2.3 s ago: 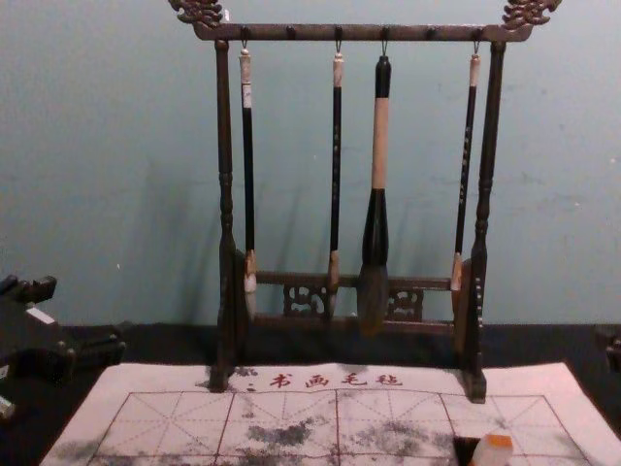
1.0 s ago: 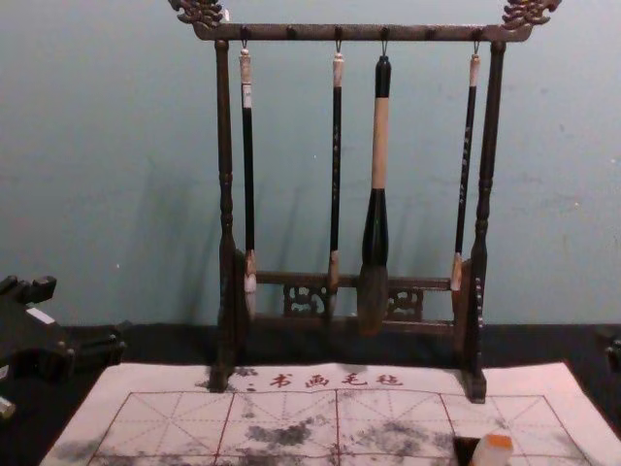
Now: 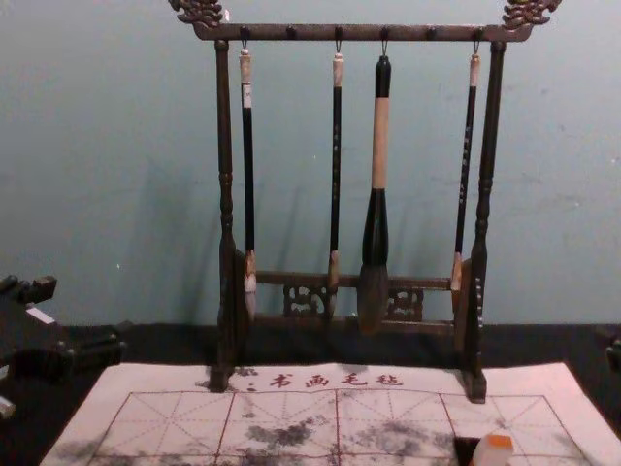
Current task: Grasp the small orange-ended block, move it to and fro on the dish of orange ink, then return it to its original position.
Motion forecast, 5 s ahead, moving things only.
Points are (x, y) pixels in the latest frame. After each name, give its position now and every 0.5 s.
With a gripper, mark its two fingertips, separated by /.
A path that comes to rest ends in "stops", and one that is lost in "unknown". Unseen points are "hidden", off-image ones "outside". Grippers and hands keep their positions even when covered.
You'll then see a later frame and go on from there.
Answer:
small orange-ended block: (489, 459) (489, 459) (489, 459) (489, 459) (489, 459) (489, 459) (489, 458) (490, 456) (490, 454) (492, 430) (487, 383)
robot's right gripper: (603, 331)/outside (566, 378)/(619, 319) (519, 464)/(544, 382) outside/(500, 397) outside/(483, 393) outside/(476, 397) outside/(475, 401) (469, 458)/(473, 420) (475, 445)/(476, 432) (477, 412)/(479, 399) (490, 359)/(492, 346)

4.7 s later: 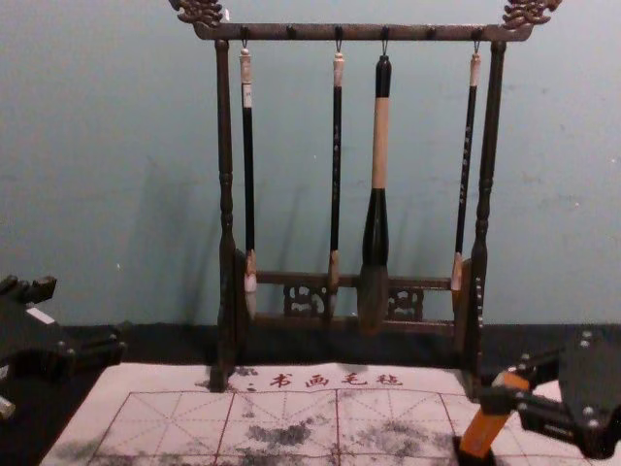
small orange-ended block: (494, 415) (483, 362) (402, 397) (366, 419) (342, 438) (335, 451) (344, 456) (360, 461) (371, 464) (356, 464) (328, 464)
robot's right gripper: (482, 391)/(484, 379) (472, 338)/(473, 325) (387, 366)/(387, 354) (340, 418)/(339, 405) (320, 431)/(318, 417) (314, 445)/(312, 431) (325, 455)/(322, 441) (343, 459)/(340, 445) outside/(348, 464) outside outside/(298, 464)

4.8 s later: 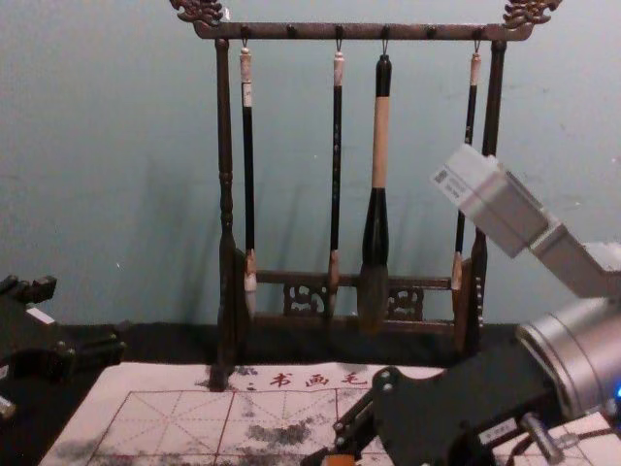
small orange-ended block: (338, 464) (312, 463) (325, 458) (348, 460) (366, 462) (376, 464) hidden hidden (319, 464) (328, 462) (336, 460)
robot's right gripper: outside outside/(289, 451) (305, 457)/(303, 442) (331, 459)/(328, 444) (348, 461)/(344, 447) outside/(353, 463) outside outside outside outside/(295, 451) (314, 458)/(311, 443)

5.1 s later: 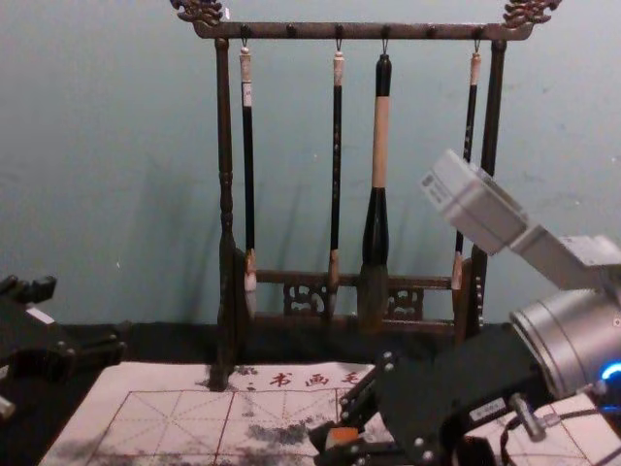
small orange-ended block: (338, 459) (361, 460) (352, 462) (344, 464) (334, 464) (320, 464) (326, 460) (337, 458) (344, 450) (345, 436) (389, 427)
robot's right gripper: (318, 458)/(315, 443) (342, 458)/(339, 443) outside/(345, 455) outside outside outside/(294, 458) (302, 458)/(299, 443) (320, 455)/(317, 440) (326, 457)/(322, 442) (328, 433)/(324, 418) (365, 391)/(362, 375)

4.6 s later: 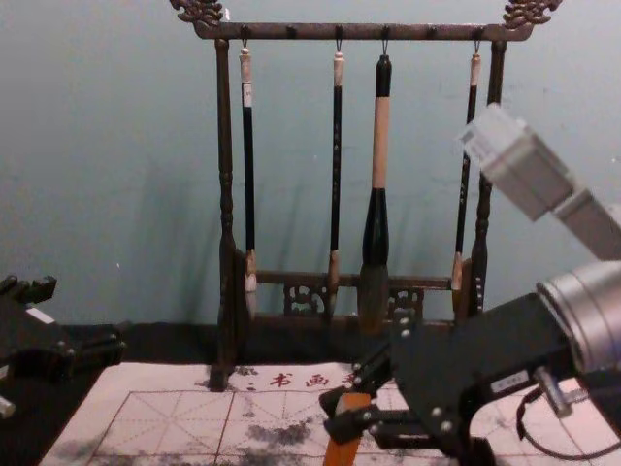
small orange-ended block: (345, 433) (400, 425) (455, 417) (510, 409) (499, 416) (487, 424) (481, 433) (481, 446) (484, 452) (488, 457) (491, 461)
robot's right gripper: (329, 424)/(326, 409) (380, 384)/(377, 368) (469, 372)/(466, 357) (494, 391)/(491, 377) (476, 392)/(474, 378) (465, 399)/(463, 386) (464, 425)/(462, 411) (464, 438)/(462, 425) (462, 446)/(458, 417) outside/(453, 397) (449, 354)/(470, 282)

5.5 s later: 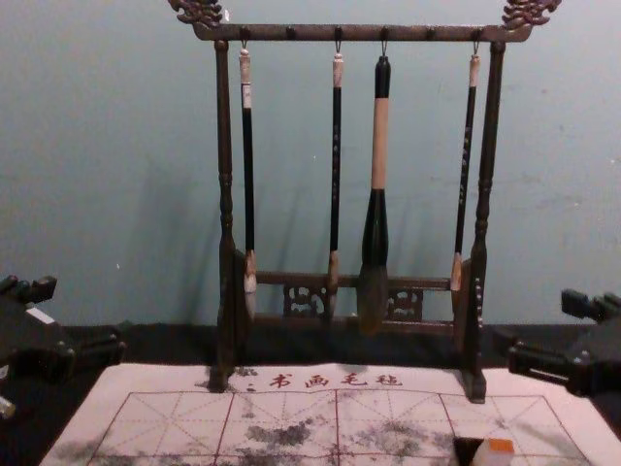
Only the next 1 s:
robot's right gripper: (500, 331)/(566, 293) (500, 356)/(572, 329) (501, 353)/(572, 325)

